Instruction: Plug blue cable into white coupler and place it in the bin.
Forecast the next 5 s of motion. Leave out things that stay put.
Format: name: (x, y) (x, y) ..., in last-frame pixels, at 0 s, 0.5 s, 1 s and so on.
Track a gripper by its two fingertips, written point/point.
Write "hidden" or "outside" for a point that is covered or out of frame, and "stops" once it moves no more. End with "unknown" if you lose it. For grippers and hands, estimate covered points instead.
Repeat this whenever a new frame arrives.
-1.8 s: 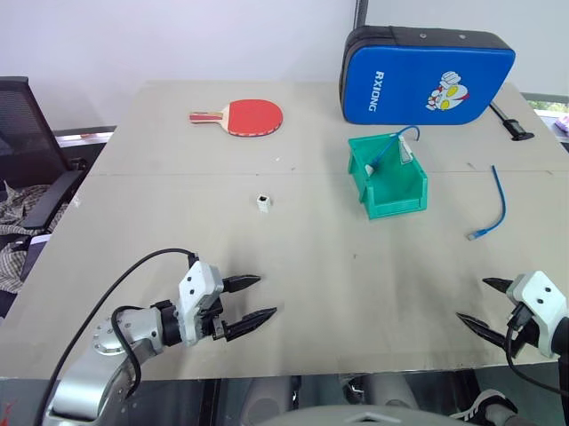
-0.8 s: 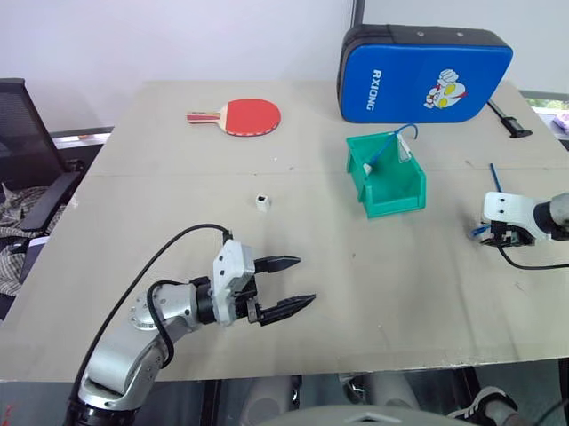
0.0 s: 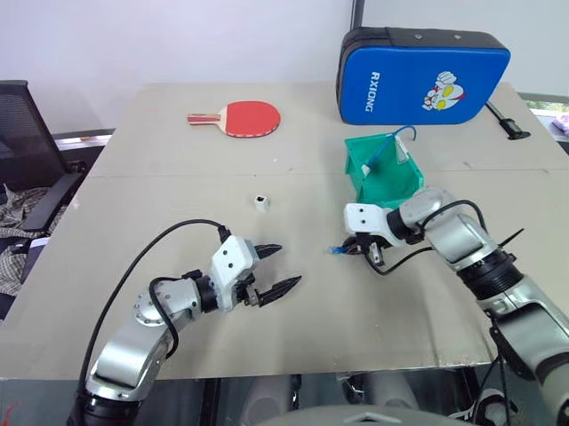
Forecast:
blue network cable: (373, 237) (373, 237) (373, 237) (380, 231) (385, 224) (390, 220) (393, 218) (393, 218) (393, 217) (386, 217) (388, 214)
left gripper: (283, 247)/(301, 277) (313, 239)/(327, 269) (334, 242)/(340, 257) (343, 242)/(345, 246) (348, 237)/(348, 240) (351, 233)/(351, 236) (352, 232)/(352, 234) (347, 233)/(348, 241) (341, 236)/(344, 247) (346, 240)/(347, 243) (347, 243)/(348, 247)
right gripper: (344, 245)/(344, 253) (385, 242)/(375, 276) (414, 246)/(393, 290) (395, 249)/(374, 275) (369, 237)/(355, 249) (359, 229)/(353, 236) (357, 228)/(354, 233) (358, 228)/(356, 233) (361, 227)/(359, 233) (359, 231)/(352, 238) (355, 230)/(350, 236)

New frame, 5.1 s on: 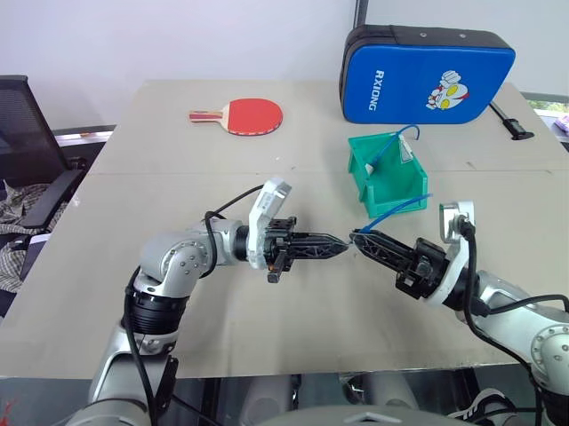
blue network cable: (389, 213) (396, 210) (404, 197) (413, 184) (373, 184) (363, 189) (364, 193) (355, 190) (375, 169) (413, 135) (450, 102)
white coupler: hidden (264, 203) (283, 213) (301, 224) (334, 250) (336, 254) (336, 254) (335, 255) (349, 231) (374, 192) (399, 153)
left gripper: (347, 244)/(349, 248) (249, 188)/(268, 197) (278, 205)/(290, 214) (308, 221)/(313, 231) (337, 246)/(344, 260) (340, 248)/(346, 263) (339, 249)/(345, 264) (337, 249)/(344, 264) (328, 241)/(338, 260) (313, 226)/(329, 251) (298, 212)/(320, 243)
right gripper: (354, 230)/(349, 235) (357, 228)/(352, 233) (357, 220)/(353, 225) (358, 212)/(353, 217) (341, 227)/(337, 235) (336, 233)/(332, 241) (337, 238)/(334, 247) (334, 239)/(332, 249) (350, 216)/(349, 226) (379, 176)/(377, 184) (407, 137)/(406, 143)

